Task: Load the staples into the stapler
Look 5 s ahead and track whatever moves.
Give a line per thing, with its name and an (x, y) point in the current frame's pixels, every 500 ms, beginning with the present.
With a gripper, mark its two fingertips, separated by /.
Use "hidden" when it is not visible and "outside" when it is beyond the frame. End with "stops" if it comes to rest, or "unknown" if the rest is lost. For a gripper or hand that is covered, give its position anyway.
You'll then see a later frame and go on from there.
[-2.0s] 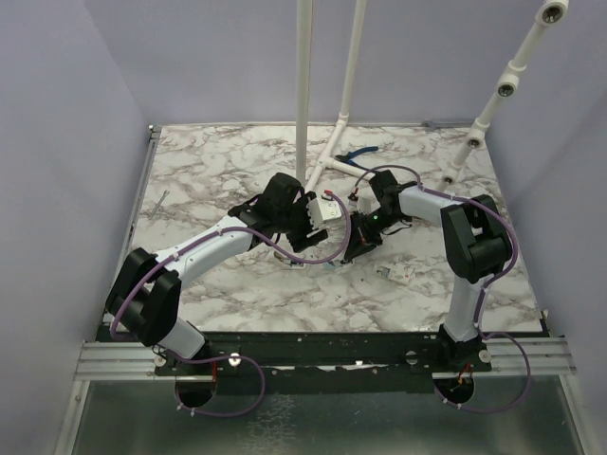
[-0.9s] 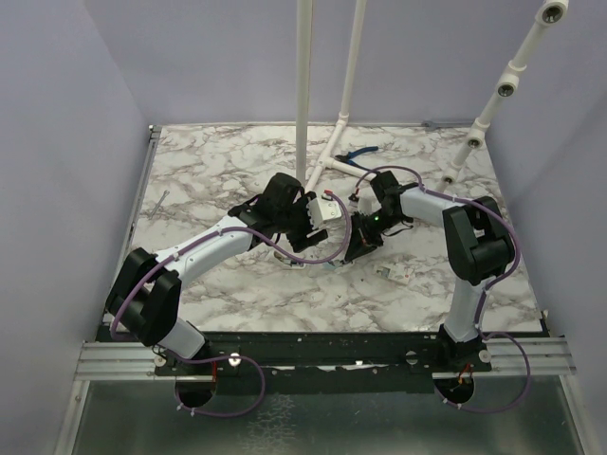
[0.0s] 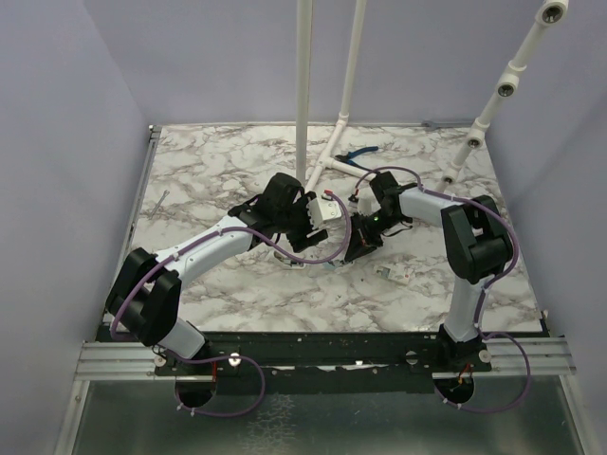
strip of staples: (343, 262) (343, 262) (343, 262) (343, 262) (343, 257) (342, 245) (345, 259) (345, 248) (343, 228) (341, 215) (343, 215)
robot's left gripper: (312, 220)/(318, 243) (312, 220)/(318, 243) (312, 220)/(318, 243) (312, 220)/(318, 243) (312, 220)/(318, 243) (299, 204)/(306, 227) (308, 216)/(311, 239) (325, 221)/(333, 238) (337, 205)/(345, 210) stops
robot's right gripper: (347, 260)/(347, 260) (346, 258)/(347, 259) (347, 259)/(347, 259) (347, 259)/(347, 259) (344, 257)/(344, 257) (342, 237)/(343, 237) (346, 248)/(347, 248) (348, 244)/(348, 244) (344, 221)/(344, 221) (344, 214)/(344, 214) (346, 214)/(346, 214)

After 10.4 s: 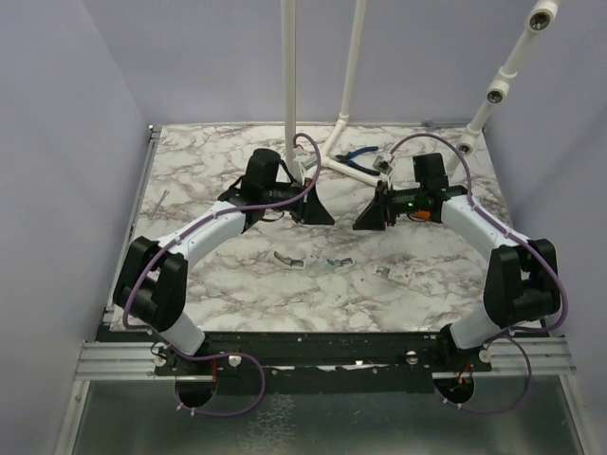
strip of staples: (335, 224) (311, 249) (296, 263) stops
robot's left gripper: (334, 220)/(334, 221) (308, 250)/(308, 250) (297, 259)/(297, 259) stops
robot's right gripper: (354, 226)/(356, 221) (363, 250)/(366, 242) stops

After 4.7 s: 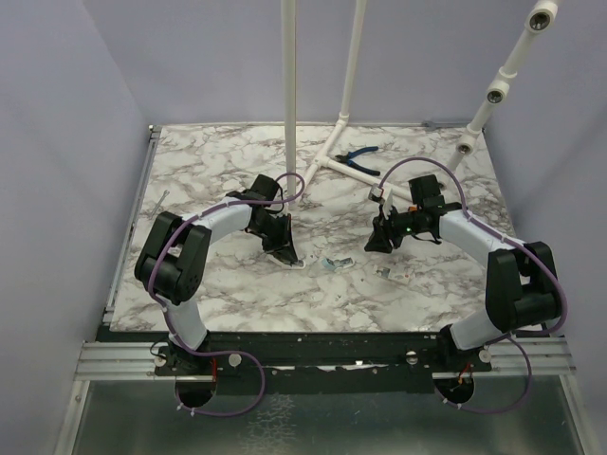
robot's left gripper: (296, 259)/(296, 259) (296, 260)/(296, 260) (295, 260)/(296, 260) (294, 260)/(296, 260) (293, 260)/(297, 259) (295, 252)/(302, 252) (292, 253)/(300, 258) (298, 243)/(300, 248) (300, 251)/(301, 255) (301, 255)/(301, 258) (302, 258)/(302, 260)

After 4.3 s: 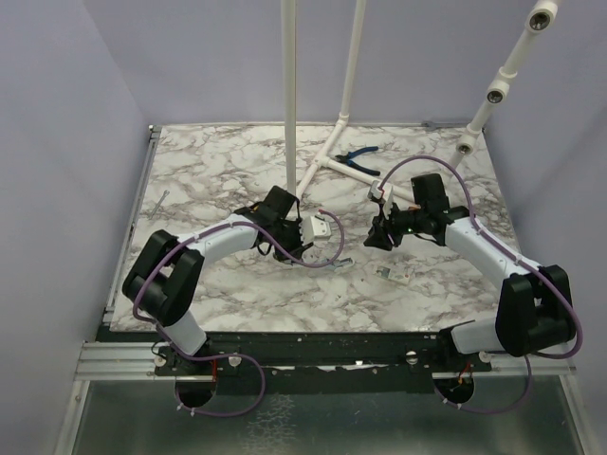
robot's left gripper: (301, 254)/(301, 257) (301, 256)/(302, 259) (302, 259)/(302, 259) (303, 258)/(303, 258) (307, 255)/(307, 255) (304, 252)/(305, 259) (293, 231)/(297, 246) (271, 245)/(276, 269) (280, 248)/(283, 268) (286, 250)/(287, 255) (292, 226)/(293, 233)

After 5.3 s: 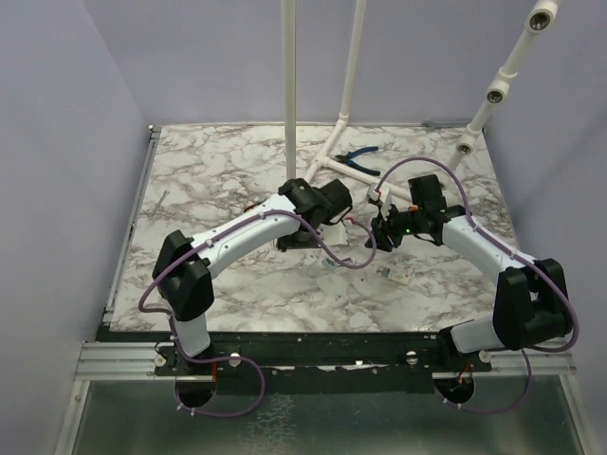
robot's left gripper: (278, 238)/(279, 245) (280, 246)/(278, 252) (290, 262)/(286, 268) (302, 272)/(299, 279) (317, 276)/(315, 282) (318, 282)/(315, 288) (326, 276)/(324, 282) (323, 268)/(321, 275) (311, 239)/(312, 246) (300, 254)/(302, 259) (296, 262)/(297, 268)

